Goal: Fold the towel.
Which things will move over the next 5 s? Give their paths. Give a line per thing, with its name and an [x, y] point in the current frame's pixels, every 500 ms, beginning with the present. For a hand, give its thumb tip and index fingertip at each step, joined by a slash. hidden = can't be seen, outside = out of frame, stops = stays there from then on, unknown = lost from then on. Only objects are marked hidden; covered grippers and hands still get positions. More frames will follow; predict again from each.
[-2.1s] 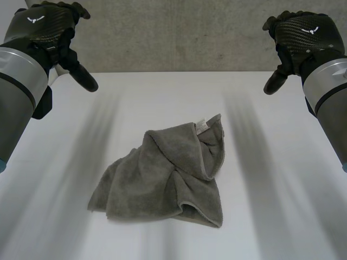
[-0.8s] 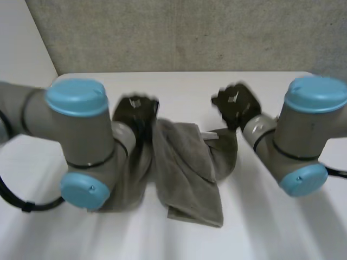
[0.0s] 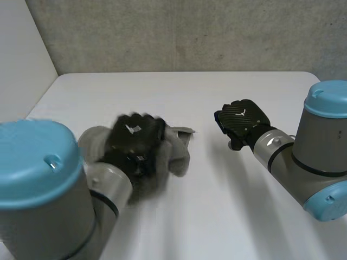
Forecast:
gray towel: [140, 157] [150, 162] [151, 149] [155, 82] [160, 145] [161, 191] [162, 190] [164, 188] [165, 149] [164, 91] [165, 130]
left hand: [156, 159]/[162, 139] [147, 148]/[162, 89] [140, 145]/[156, 109] [142, 25]/[145, 9] [137, 131]/[151, 89] [131, 192]/[147, 140] [132, 193]/[144, 148] [133, 204]/[145, 166] [139, 129]/[145, 107] [129, 92]/[131, 78] [125, 163]/[128, 150]
right hand: [232, 146]/[221, 128] [230, 165]/[210, 123] [205, 160]/[189, 125] [205, 70]/[196, 57] [220, 96]/[209, 69] [221, 135]/[203, 102] [221, 140]/[205, 117] [222, 131]/[213, 121] [236, 107]/[228, 97] [244, 91]/[235, 78] [245, 160]/[232, 143]

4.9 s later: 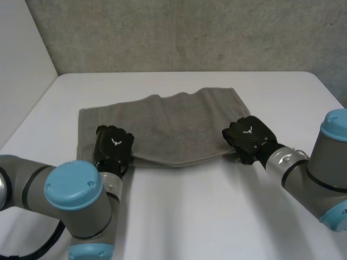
left hand: [127, 162]/[130, 149] [115, 167]/[120, 151] [110, 165]/[114, 150] [91, 152]/[95, 138] [90, 151]/[94, 137] [85, 148]/[88, 134] [79, 145]/[82, 131] stops
right hand: [243, 160]/[229, 144] [252, 162]/[243, 142] [240, 164]/[235, 141] [242, 158]/[237, 139] [246, 154]/[241, 131] [247, 161]/[240, 138] [248, 168]/[240, 145] [248, 166]/[240, 144] [249, 161]/[241, 140] [249, 156]/[242, 137] [246, 158]/[239, 139]

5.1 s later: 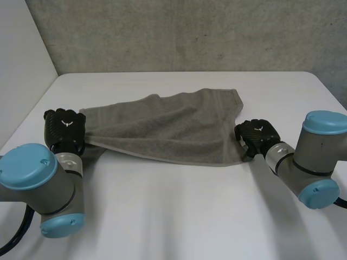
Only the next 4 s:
gray towel: [164, 129] [164, 129] [163, 128] [163, 128] [178, 135] [184, 140] [183, 137] [181, 132] [179, 127]
left hand: [80, 147]/[83, 133] [80, 147]/[83, 134] [80, 148]/[83, 134] [81, 147]/[84, 133] [100, 150]/[104, 134] [104, 157]/[108, 141] [101, 146]/[106, 130] [95, 144]/[99, 128] [91, 140]/[96, 124]
right hand: [246, 159]/[239, 140] [245, 159]/[239, 141] [247, 158]/[239, 145] [243, 145]/[239, 136] [284, 154]/[276, 145] [275, 181]/[255, 153] [268, 186]/[250, 160] [280, 161]/[270, 149] [287, 145]/[279, 134]

